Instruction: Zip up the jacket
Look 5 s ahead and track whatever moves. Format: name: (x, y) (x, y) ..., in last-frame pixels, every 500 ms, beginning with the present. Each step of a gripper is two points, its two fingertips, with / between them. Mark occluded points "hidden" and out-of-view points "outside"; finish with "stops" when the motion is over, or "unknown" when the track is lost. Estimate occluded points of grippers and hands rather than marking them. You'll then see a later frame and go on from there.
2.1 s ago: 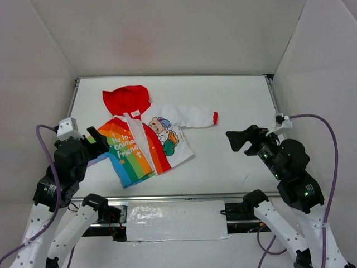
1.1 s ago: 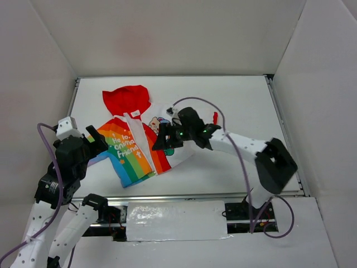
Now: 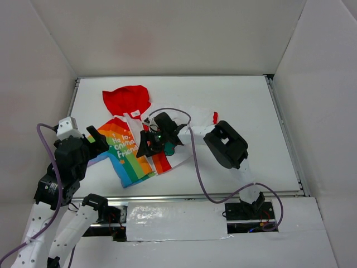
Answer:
robot's left gripper: (83, 145)/(104, 136) (84, 145)/(104, 136) (84, 145)/(104, 136) (116, 164)/(129, 156) (132, 171)/(141, 165) (134, 168)/(140, 164) (136, 167)/(140, 164) (138, 164)/(139, 164) (139, 165)/(140, 165) (139, 166)/(139, 166) (132, 167)/(133, 166)
robot's right gripper: (137, 157)/(145, 157) (141, 164)/(146, 165) (140, 165)/(141, 165) (138, 159)/(138, 159) (135, 158)/(135, 158) (135, 159)/(135, 159) (134, 160)/(134, 160) (134, 160)/(134, 160) (132, 161)/(136, 161) (145, 159)/(151, 159) (153, 161)/(162, 158)

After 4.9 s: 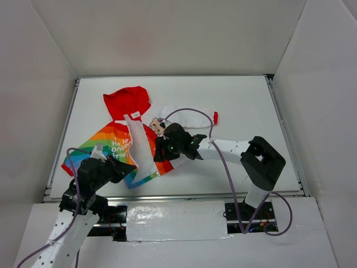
rainbow and white hooded jacket: (138, 137) (138, 137) (138, 137) (138, 137) (138, 137) (138, 137) (138, 137) (138, 138) (138, 138) (135, 142) (133, 146)
robot's left gripper: (134, 167)/(135, 166) (131, 168)/(131, 167) (131, 168)/(131, 167) (131, 168)/(131, 167) (131, 168)/(132, 167) (131, 168)/(132, 168) (133, 167)/(134, 166) (136, 160)/(136, 159) (132, 160)/(132, 159) (128, 159)/(129, 159) (131, 152)/(131, 152)
robot's right gripper: (154, 160)/(163, 158) (161, 167)/(168, 164) (161, 170)/(169, 166) (159, 173)/(167, 168) (161, 172)/(164, 170) (162, 171)/(162, 171) (157, 165)/(157, 165) (151, 160)/(151, 160) (147, 134)/(147, 134) (149, 151)/(149, 151) (147, 156)/(147, 156)

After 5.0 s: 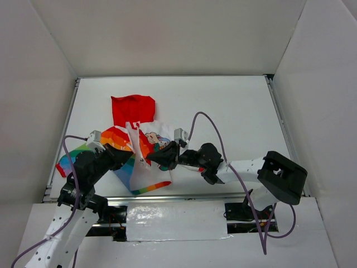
robot's left gripper: (131, 152)/(131, 152) (135, 152)/(135, 152) (136, 155)/(137, 155) (138, 155)/(138, 155) (140, 158)/(140, 158) (141, 158)/(141, 158) (139, 156)/(140, 156) (134, 157)/(135, 157) (133, 154)/(134, 154) (135, 154)/(136, 154) (137, 155)/(137, 155)

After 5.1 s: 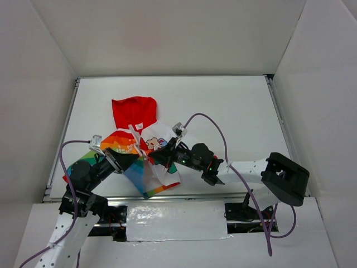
robot's left gripper: (137, 155)/(138, 155) (138, 155)/(139, 155) (138, 155)/(138, 155) (137, 156)/(137, 156) (136, 156)/(137, 156) (136, 157)/(136, 157) (137, 158)/(138, 158) (139, 160)/(140, 160) (142, 163)/(143, 163) (144, 168)/(144, 167) (145, 170)/(146, 170)
robot's right gripper: (149, 154)/(149, 154) (148, 152)/(148, 152) (147, 153)/(147, 153) (146, 154)/(146, 154) (146, 155)/(146, 155) (145, 154)/(145, 154) (145, 156)/(145, 156) (147, 154)/(147, 154) (146, 156)/(146, 156) (148, 160)/(148, 160) (146, 163)/(147, 162)

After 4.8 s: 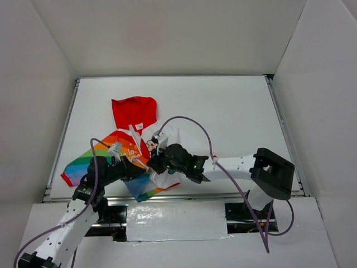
robot's right gripper: (147, 163)/(147, 163) (143, 165)/(148, 161) (139, 166)/(153, 157) (150, 176)/(160, 170) (147, 176)/(153, 173) (147, 172)/(153, 171) (146, 173)/(150, 172) (144, 171)/(149, 170) (147, 170)/(148, 170) stops

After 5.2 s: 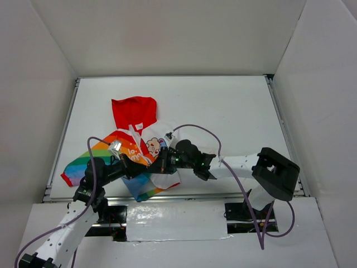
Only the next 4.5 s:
rainbow and white hooded jacket: (137, 150) (137, 150) (137, 150) (138, 150) (143, 147) (154, 136) (156, 120) (156, 116) stops
robot's left gripper: (148, 166)/(148, 167) (148, 167)/(148, 167) (148, 168)/(148, 168) (147, 167)/(148, 167) (149, 169)/(149, 169) (147, 164)/(147, 164) (146, 152)/(146, 152) (139, 158)/(146, 155) (119, 140)/(133, 134) (75, 136)/(97, 125)
robot's right gripper: (147, 171)/(147, 171) (147, 172)/(147, 172) (147, 169)/(147, 169) (141, 163)/(141, 163) (143, 137)/(143, 137) (139, 90)/(139, 90) (146, 78)/(146, 78) (151, 69)/(154, 72) (182, 36)/(193, 42) (241, 114)/(258, 112)

